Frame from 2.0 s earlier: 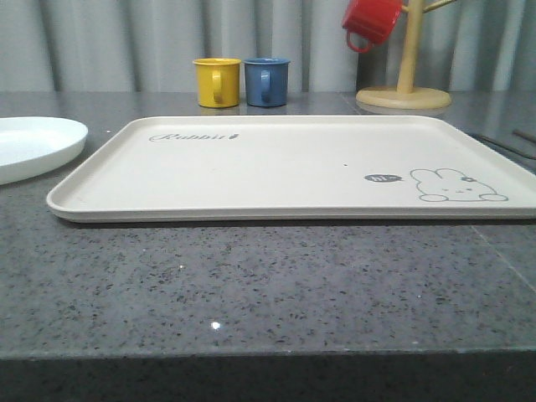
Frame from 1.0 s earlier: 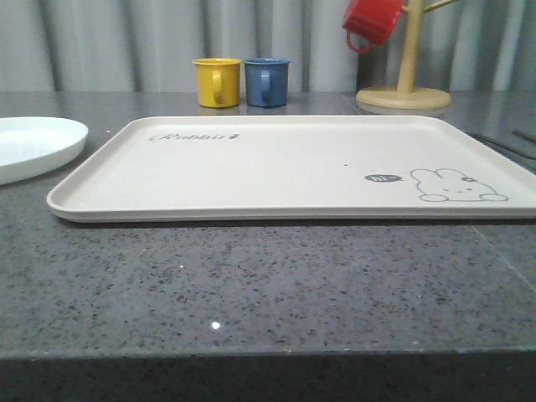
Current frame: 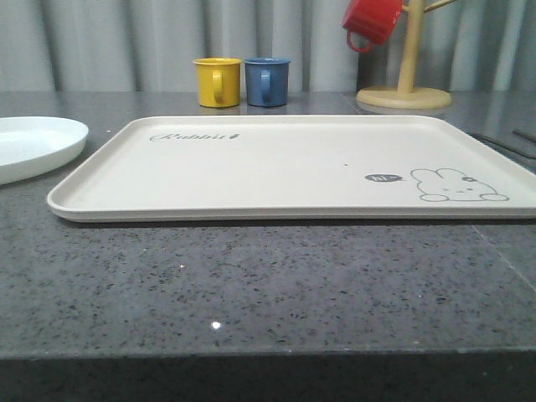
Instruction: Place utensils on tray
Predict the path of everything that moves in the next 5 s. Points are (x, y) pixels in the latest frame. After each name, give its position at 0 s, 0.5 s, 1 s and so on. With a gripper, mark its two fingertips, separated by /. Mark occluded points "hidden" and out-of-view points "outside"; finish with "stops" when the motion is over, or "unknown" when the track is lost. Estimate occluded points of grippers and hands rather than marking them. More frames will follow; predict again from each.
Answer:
white plate: (2, 150) (2, 150) (2, 150) (2, 150) (2, 150) (2, 150) (2, 150) (55, 127) (140, 90) (192, 93) (200, 153)
robot's left gripper: outside outside outside outside outside outside/(24, 146) (0, 154)/(27, 164) (17, 151)/(20, 152) (130, 30)/(131, 31) (246, 114)/(247, 115) (241, 147)/(256, 163)

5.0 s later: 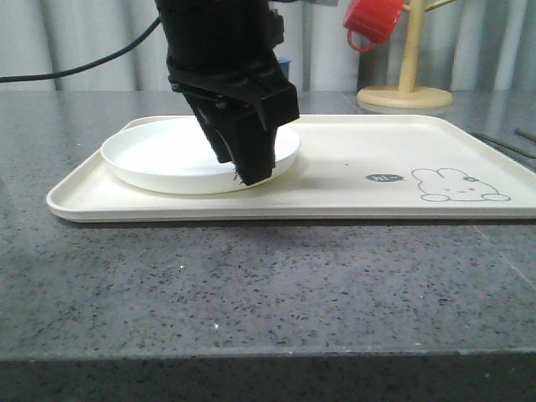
metal fork: (518, 152) (518, 152) (518, 152) (518, 152) (518, 152) (518, 152) (518, 152) (518, 152) (518, 152) (521, 130) (473, 104)
robot's left gripper: (241, 146)/(257, 163) (175, 59)/(178, 61) outside outside outside outside stops
robot's right gripper: outside outside outside outside outside outside outside (531, 112)/outside (511, 157)/outside (523, 155)/(530, 155) (490, 88)/(498, 87)

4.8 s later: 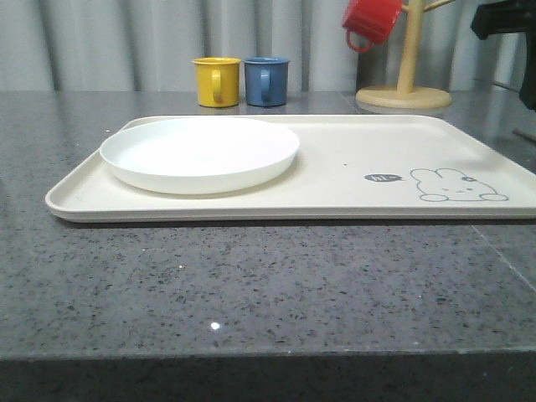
metal fork: (526, 97) (395, 115) (351, 155) (346, 165) stops
pair of metal chopsticks: (530, 138) (530, 138) (530, 138) (530, 138) (530, 138) (530, 138) (531, 137) (534, 136) (531, 114) (477, 111) (417, 136)
robot's right gripper: outside (379, 97)/(385, 98) (340, 151)/(347, 152) (329, 147)/(355, 150) (432, 81)/(468, 81) outside outside outside outside (462, 111)/(478, 112) (406, 126)/(421, 128)

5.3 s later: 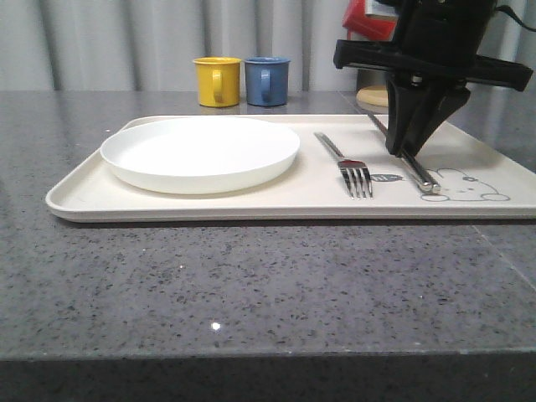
metal spoon: hidden hidden hidden hidden hidden hidden hidden hidden (484, 138) (471, 155) (476, 160)
robot's right gripper: (397, 145)/(411, 147) (394, 155)/(412, 157) (448, 88)/(488, 90) outside outside outside outside outside (473, 131)/(481, 131) (460, 146)/(467, 146) (464, 154)/(471, 155)

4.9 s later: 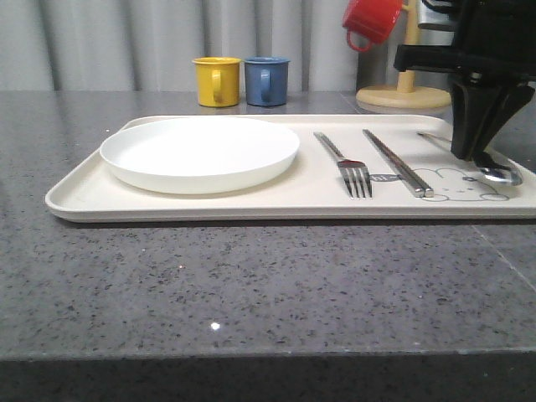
robot's right gripper: (465, 151)/(472, 152) (454, 155)/(480, 158) (464, 37)/(495, 41) outside outside outside outside stops

